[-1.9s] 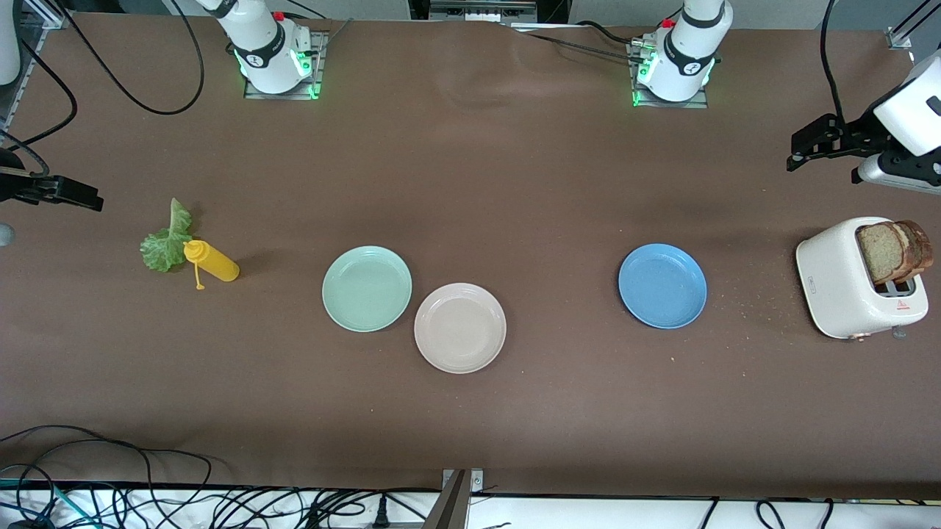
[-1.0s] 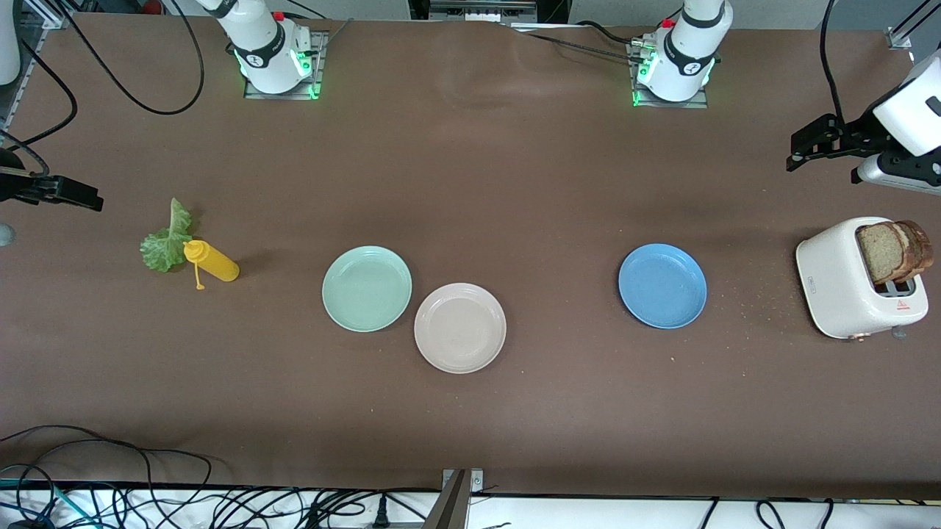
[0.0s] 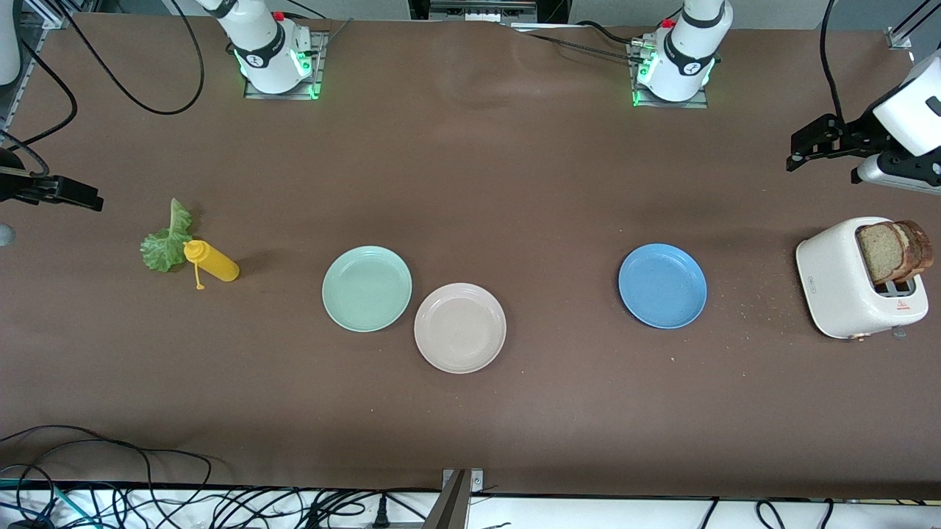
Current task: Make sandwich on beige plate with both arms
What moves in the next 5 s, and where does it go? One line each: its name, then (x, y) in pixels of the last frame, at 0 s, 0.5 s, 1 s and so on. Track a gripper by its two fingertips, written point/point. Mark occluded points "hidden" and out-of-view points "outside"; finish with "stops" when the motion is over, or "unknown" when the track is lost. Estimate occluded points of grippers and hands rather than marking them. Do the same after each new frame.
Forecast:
robot's left gripper: (790, 166)/(849, 178) (789, 166)/(849, 178) (789, 166)/(848, 178) (797, 178)/(855, 188) (829, 205)/(885, 207) (865, 222)/(923, 221) (877, 238)/(931, 238) (868, 251)/(920, 251) (865, 254)/(911, 254) (878, 254)/(886, 254) (883, 255)/(890, 255)

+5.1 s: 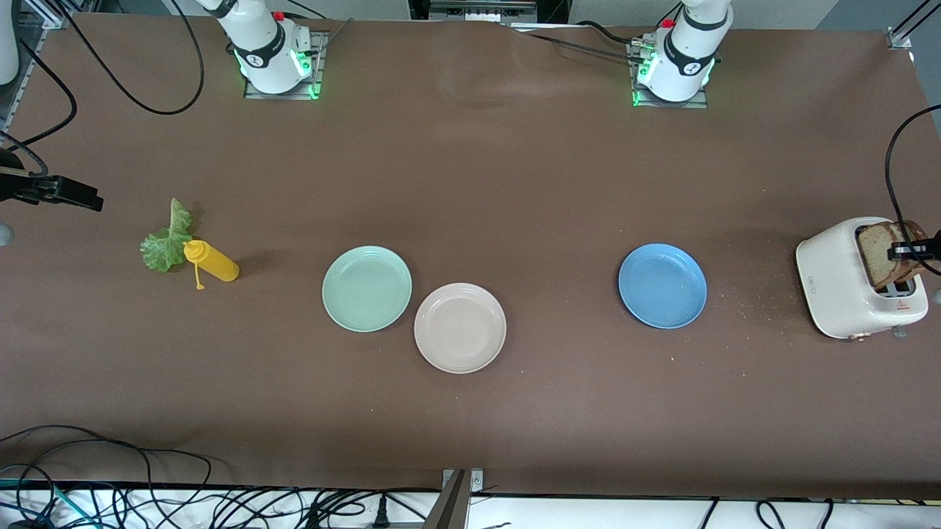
bread slice: (887, 254) (852, 247) (721, 259) (590, 271) (519, 293) (476, 317) (455, 322) (452, 324) (454, 326) (462, 328) (465, 328)
robot's left gripper: (892, 254)/(897, 254) (872, 241)/(877, 241) (706, 241)/(709, 242) (596, 271)/(598, 271) (532, 298)/(534, 298) (493, 314)/(495, 314) (472, 318)/(474, 318) (465, 320)/(468, 319) (463, 319)/(471, 319) (477, 331)/(501, 330) (498, 339)/(527, 335)

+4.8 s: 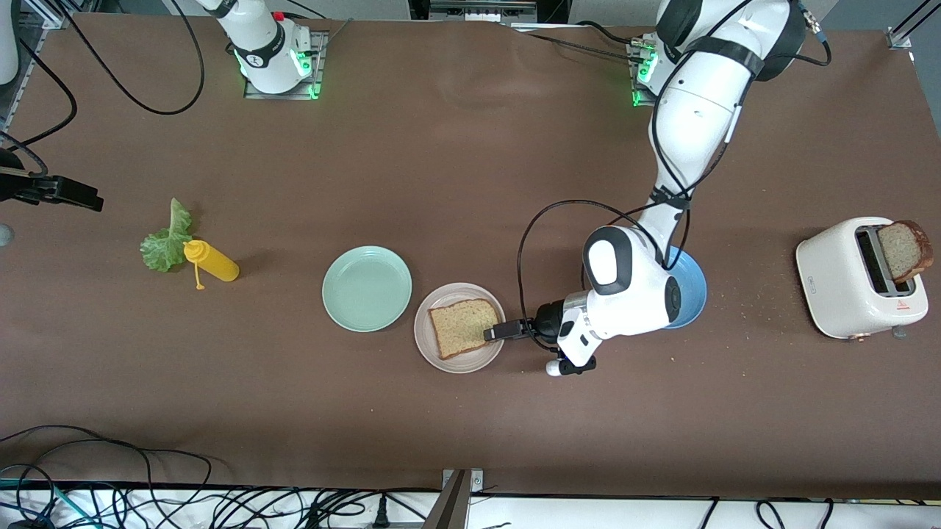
robot's left gripper: (485, 335)/(512, 333) (522, 336)/(555, 332) (600, 320)/(638, 317) (661, 303)/(705, 298) (700, 288)/(748, 282) (758, 275)/(810, 270) (776, 262)/(830, 256) (785, 263)/(839, 256) stops
robot's right gripper: (40, 199)/(97, 205) (40, 199)/(97, 205) (40, 199)/(97, 205) (40, 199)/(97, 205) (40, 199)/(97, 205) (40, 199)/(97, 206) (54, 203)/(108, 210) (67, 200)/(116, 209) (101, 207)/(145, 216) (135, 222)/(173, 231) (156, 230)/(185, 236)

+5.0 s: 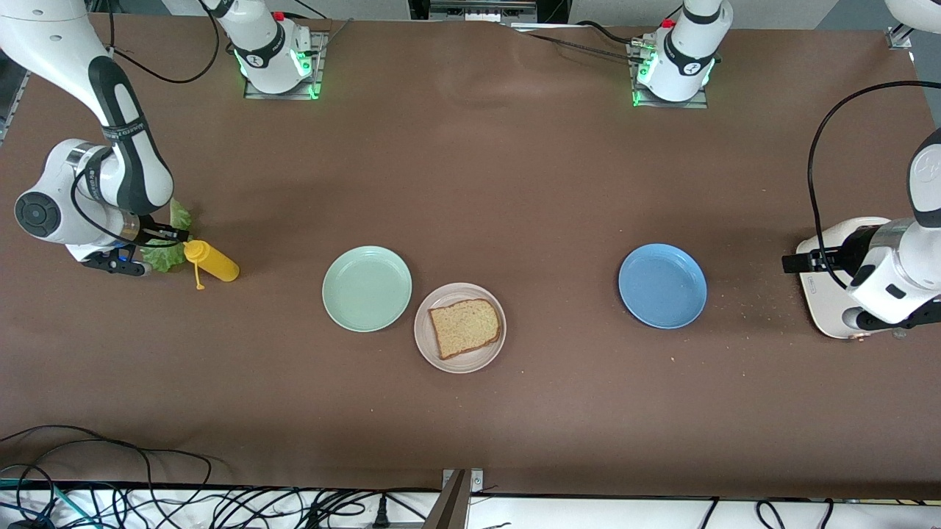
green lettuce leaf: (168, 241) (166, 242) (147, 242) (116, 234) (231, 269) (350, 294) (444, 301) (452, 319) stops
robot's right gripper: (157, 230)/(184, 236) (171, 233)/(171, 233) (147, 231)/(148, 232) (112, 221)/(113, 221) (226, 256)/(227, 256) (370, 268)/(371, 267) (439, 281)/(440, 280) (445, 304)/(446, 303) (445, 310)/(449, 306) (431, 320)/(453, 301) (304, 302)/(339, 284)

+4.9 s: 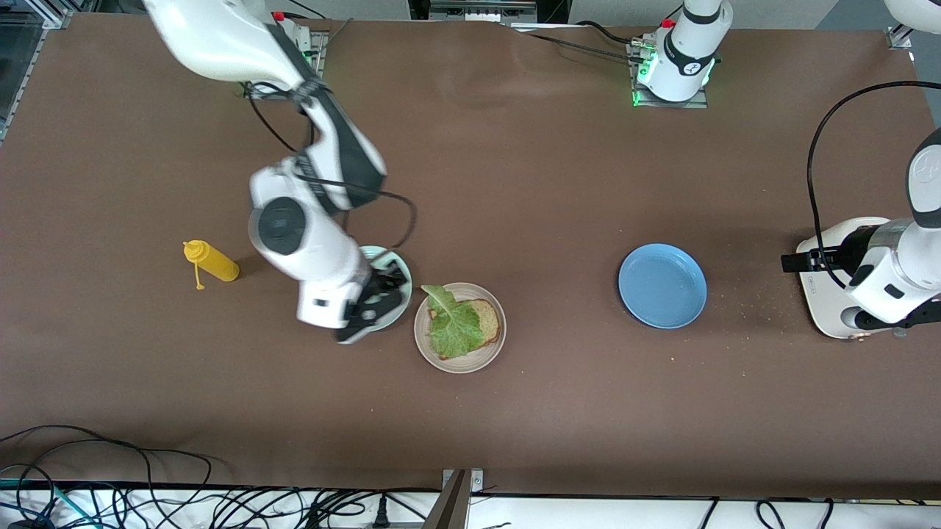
yellow mustard bottle: (212, 260) (212, 260) (212, 260) (212, 260) (212, 260) (212, 260) (219, 270) (229, 284) (240, 298) (290, 298) (324, 292)
robot's right gripper: (363, 312)/(394, 292) (182, 268)/(230, 254) (100, 242)/(143, 222) (134, 259)/(159, 226) (156, 265)/(170, 226) (190, 279)/(199, 241) (208, 288)/(216, 252) (224, 285)/(227, 269) (240, 304)/(241, 295) (277, 310)/(278, 304) (316, 296)/(319, 289)

